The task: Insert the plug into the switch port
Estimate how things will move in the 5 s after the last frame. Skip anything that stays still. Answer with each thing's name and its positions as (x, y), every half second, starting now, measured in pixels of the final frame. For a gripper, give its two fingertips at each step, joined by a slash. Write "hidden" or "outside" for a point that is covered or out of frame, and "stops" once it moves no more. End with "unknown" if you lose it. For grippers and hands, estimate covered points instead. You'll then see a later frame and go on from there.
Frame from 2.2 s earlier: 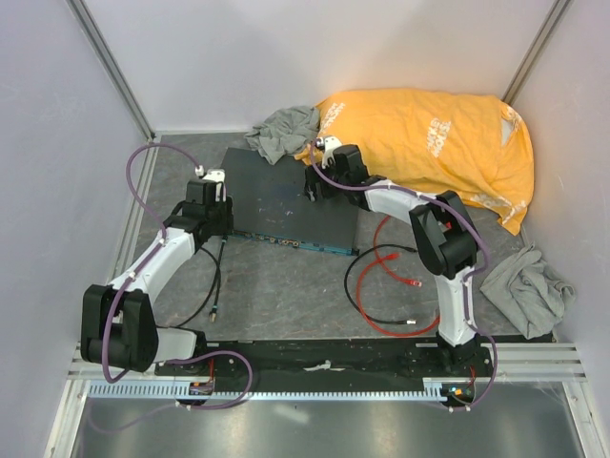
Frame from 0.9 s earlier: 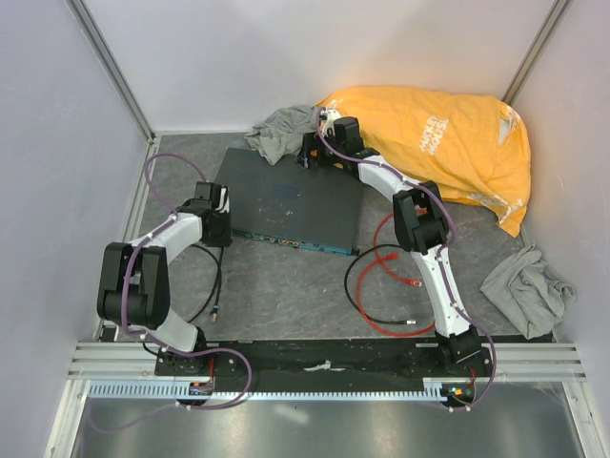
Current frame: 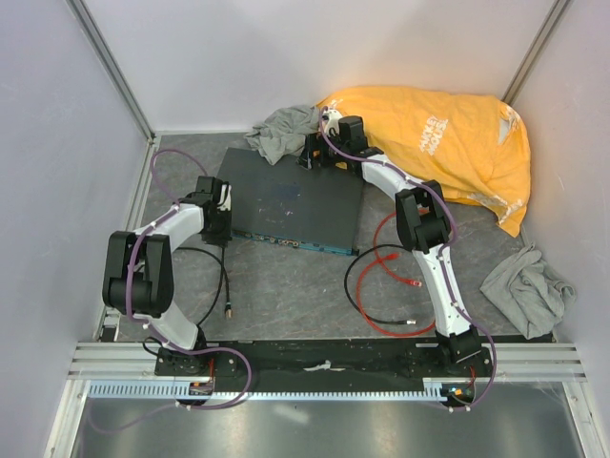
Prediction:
black cable with teal-banded plugs: (187, 285) (187, 285) (184, 282) (172, 272) stops
robot's left gripper: (225, 244)/(225, 244) (226, 244)/(226, 244) (225, 240)/(225, 240) (219, 230)/(229, 230) (209, 201)/(232, 202) (196, 217)/(227, 219) (204, 223)/(235, 228) (204, 224)/(235, 229) (207, 226)/(237, 230) (210, 227)/(239, 232) (212, 228)/(241, 233)
robot's right gripper: (300, 164)/(319, 159) (301, 166)/(319, 159) (302, 167)/(320, 159) (307, 172)/(327, 163) (325, 175)/(348, 168) (374, 202)/(404, 205) (415, 241)/(433, 253) (406, 241)/(422, 254) (411, 240)/(416, 245) (411, 234)/(422, 241) (400, 246)/(414, 254)

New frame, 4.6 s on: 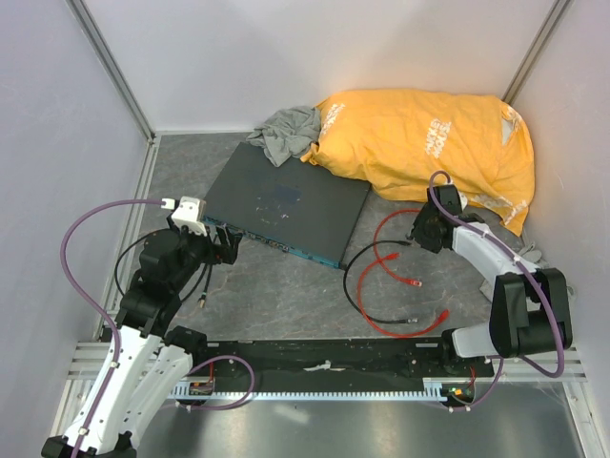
black network cable: (380, 282) (380, 282) (380, 282) (380, 282) (380, 282) (381, 279) (384, 278) (389, 279) (418, 257) (404, 209) (363, 205)
red network cable: (411, 247) (411, 247) (411, 247) (411, 247) (411, 247) (411, 247) (411, 247) (411, 247) (412, 246) (407, 227) (403, 224)
robot's left gripper: (211, 227)/(240, 233) (213, 228)/(241, 234) (213, 228)/(242, 234) (214, 228)/(243, 235) (215, 228)/(243, 235) (215, 229)/(244, 235) (216, 229)/(244, 236) (216, 229)/(244, 236) (217, 229)/(245, 236) (220, 228)/(248, 235) (226, 214)/(253, 223)
robot's right gripper: (410, 237)/(423, 245) (396, 250)/(410, 257) (423, 236)/(440, 246) (415, 236)/(435, 247) (400, 243)/(419, 255) (401, 235)/(417, 248) (402, 230)/(415, 241) (404, 231)/(408, 235) (400, 216)/(400, 216) (400, 155)/(400, 155) (371, 100)/(371, 100)

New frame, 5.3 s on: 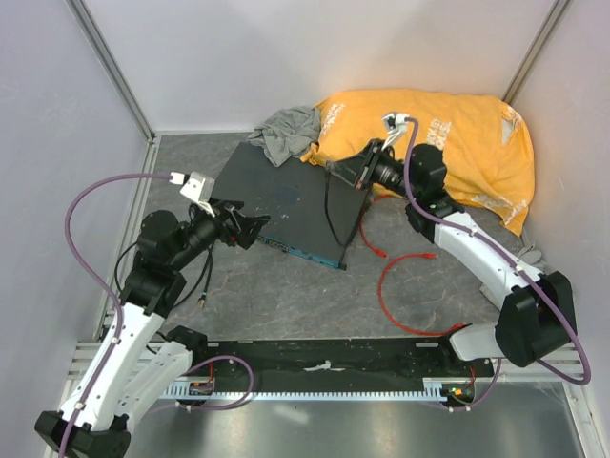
black network cable: (335, 214) (325, 216) (318, 204) (289, 217) (282, 223) (278, 224) (278, 224) (278, 227) (277, 229) (262, 227) (181, 218)
robot's left gripper: (245, 203)/(269, 215) (303, 198)/(316, 208) (310, 190)/(310, 190) (282, 209)/(282, 209) (286, 221)/(286, 221) (282, 218)/(287, 223) (280, 208)/(295, 226) (300, 213)/(305, 225) (304, 218)/(305, 223) (305, 224)/(305, 224) (225, 177)/(225, 177)
robot's right gripper: (330, 164)/(330, 164) (312, 181)/(312, 181) (316, 182)/(321, 177) (302, 188)/(317, 181) (294, 197)/(304, 195) (294, 198)/(294, 198) (309, 208)/(309, 208) (309, 208)/(309, 208) (309, 208)/(309, 208) (309, 209)/(309, 209) (311, 212)/(321, 199)

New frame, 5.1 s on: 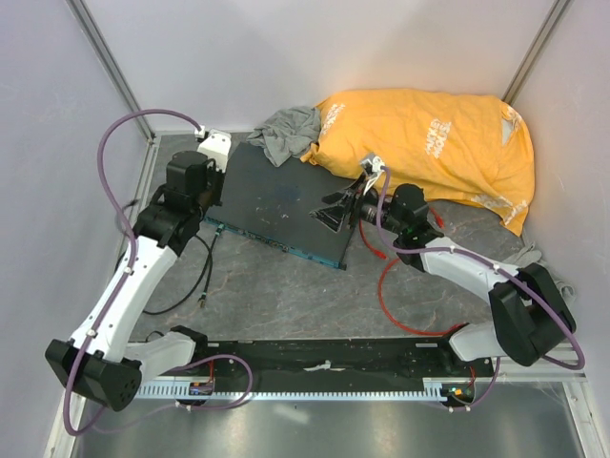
black network cable: (163, 216) (155, 246) (160, 250) (163, 248) (164, 247) (166, 246) stops
robot's left gripper: (214, 179)/(214, 179) (195, 240)/(195, 240) (202, 237)/(202, 237) (206, 232)/(206, 232) (207, 232)/(207, 232) (206, 231)/(206, 231) (208, 232)/(208, 232) (209, 232)/(209, 232) stops
robot's right gripper: (311, 212)/(323, 198) (307, 203)/(326, 189) (308, 207)/(327, 193) (312, 203)/(330, 190) (314, 202)/(332, 190) stops

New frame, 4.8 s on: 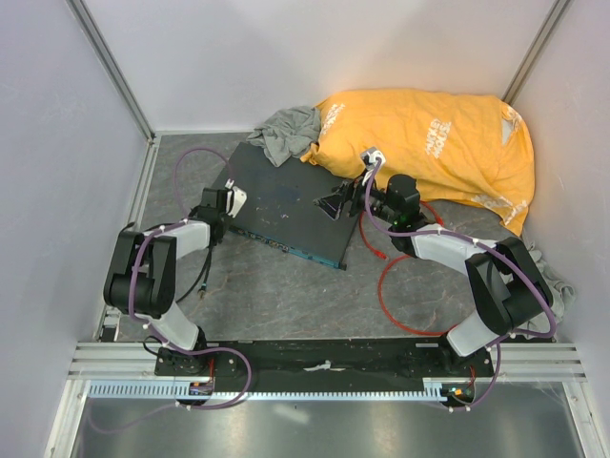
black cable with teal-banded plugs: (169, 266) (169, 268) (169, 268) (169, 266) (169, 264) (169, 263) (170, 262) (170, 262) (170, 260) (171, 253) (172, 251)
black network cable: (169, 243) (168, 245) (168, 246) (168, 245) (169, 244) (170, 244) (171, 243) (171, 243) (171, 241) (174, 235) (175, 233)
robot's right gripper: (316, 200)/(333, 189) (316, 202)/(333, 191) (316, 202)/(332, 191) (316, 203)/(332, 191) (315, 206)/(331, 195) (313, 211)/(329, 201) (304, 197)/(321, 186) (286, 173)/(305, 163) (288, 167)/(309, 158) (297, 179)/(314, 164) (300, 181)/(315, 164)

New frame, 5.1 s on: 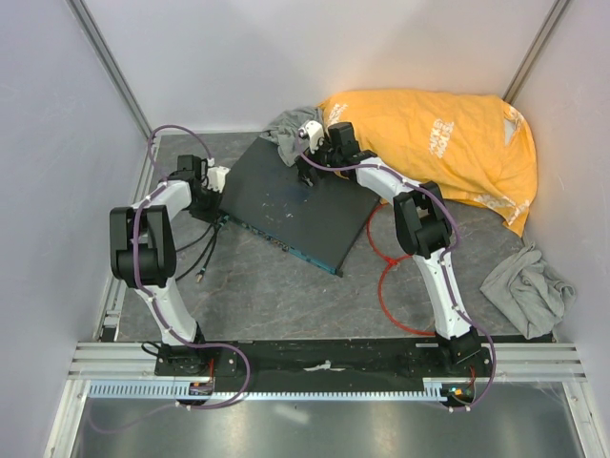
red network cable: (409, 232) (410, 232) (411, 233) (411, 233) (411, 233) (411, 233) (411, 233) (411, 233) (392, 220) (358, 195) (335, 178)
robot's left gripper: (218, 221)/(218, 221) (220, 219)/(220, 219) (219, 210)/(226, 214) (203, 185)/(223, 193) (205, 208)/(234, 216) (214, 221)/(243, 234) (218, 223)/(246, 236) (221, 224)/(248, 238) (221, 224)/(249, 238) (222, 224)/(249, 238) (216, 221)/(244, 234)
robot's right gripper: (300, 181)/(315, 164) (302, 182)/(317, 164) (311, 191)/(326, 172) (334, 190)/(356, 175) (374, 220)/(404, 217) (404, 253)/(427, 259) (448, 219)/(467, 230) (440, 222)/(458, 227) (445, 228)/(445, 228) (434, 207)/(434, 207) (335, 187)/(335, 187)

